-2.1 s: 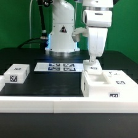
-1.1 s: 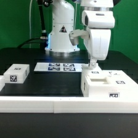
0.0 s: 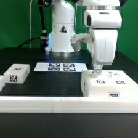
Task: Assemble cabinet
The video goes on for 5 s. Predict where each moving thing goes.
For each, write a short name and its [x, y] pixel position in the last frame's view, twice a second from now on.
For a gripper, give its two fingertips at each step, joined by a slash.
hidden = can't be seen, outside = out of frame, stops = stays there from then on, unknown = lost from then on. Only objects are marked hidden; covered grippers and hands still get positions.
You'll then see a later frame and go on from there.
gripper: [97, 74]/[96, 73] [98, 77]/[95, 71] [98, 78]/[94, 69] [92, 59]/[97, 56] [90, 60]/[98, 56] [83, 63]/[104, 60] [85, 63]/[111, 60] [89, 67]/[114, 66] [87, 69]/[113, 67] [82, 77]/[107, 76] [83, 78]/[108, 77]

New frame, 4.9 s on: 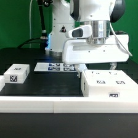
white cabinet door with handle: [97, 78] [97, 78] [97, 78] [95, 77] [95, 76] [96, 74] [97, 71] [97, 70] stops
white cabinet body: [108, 84] [108, 84] [108, 84] [106, 83] [106, 83] [106, 81] [107, 77] [107, 76] [107, 73] stops
gripper: [83, 78]/[108, 77] [86, 82]/[111, 81] [92, 84]/[116, 82] [97, 84]/[102, 83] [99, 83]/[99, 83] [99, 77]/[99, 77] [100, 66]/[100, 66] [100, 65]/[100, 65] [100, 55]/[100, 55] [100, 53]/[100, 53] [101, 48]/[101, 48]

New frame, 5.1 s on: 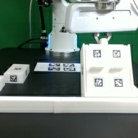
white cabinet door with handle: [97, 69] [98, 71] [98, 71] [98, 74] [99, 78] stops
white cabinet body: [107, 72] [107, 72] [107, 73] [108, 74] [109, 76] stops
gripper: [101, 48]/[101, 48] [103, 43]/[103, 43] [103, 48]/[103, 48] [108, 47]/[108, 47] [107, 47]/[107, 47] [101, 48]/[114, 47] [89, 49]/[115, 48] [71, 54]/[97, 54] [66, 54]/[93, 54] [32, 58]/[58, 57] [21, 58]/[47, 57]

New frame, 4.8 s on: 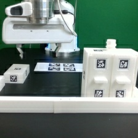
white rectangular cabinet top block: [17, 74] [17, 74] [17, 74] [17, 74] [17, 74] [18, 73] [29, 58] [52, 39] [72, 30] [85, 29] [96, 30]
gripper: [25, 58]/[52, 57] [10, 59]/[36, 59] [3, 61]/[29, 61] [4, 68]/[29, 67] [6, 72]/[27, 71] [8, 72]/[26, 71] [13, 63]/[31, 62] [39, 36]/[59, 35] [57, 27]/[79, 28] [67, 25]/[88, 25] [88, 23]/[112, 24]

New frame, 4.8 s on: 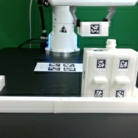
white cabinet door with handle: [99, 78] [99, 78] [99, 78] [99, 78] [99, 78] [99, 78] [100, 78] [100, 78] [101, 79] [102, 79] [103, 79]
white cabinet body: [109, 76] [109, 76] [109, 76] [109, 75] [109, 76] [109, 76] [109, 76] [110, 76] [110, 76] [112, 76] [112, 76]
white rectangular cabinet top block: [93, 29] [100, 31] [108, 33] [113, 37] [114, 39] [114, 39] [113, 39] [112, 39] [112, 39] [114, 40] [115, 40]
gripper: [81, 26]/[104, 26] [87, 25]/[111, 25] [97, 31]/[121, 31] [99, 31]/[123, 31] [100, 36]/[124, 36] [100, 36]/[124, 36] [99, 36]/[124, 36] [100, 36]/[125, 36] [101, 36]/[124, 37] [104, 37]/[122, 37] [108, 37]/[120, 38]

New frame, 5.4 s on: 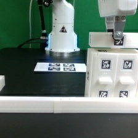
gripper: [111, 37]/[117, 38] [113, 36]/[119, 38] [118, 26]/[126, 25] [117, 28]/[137, 25] [112, 26]/outside [110, 26]/outside [108, 25]/outside [110, 25]/[136, 23] [114, 29]/[127, 27] [112, 35]/[121, 33] [111, 37]/[119, 35]

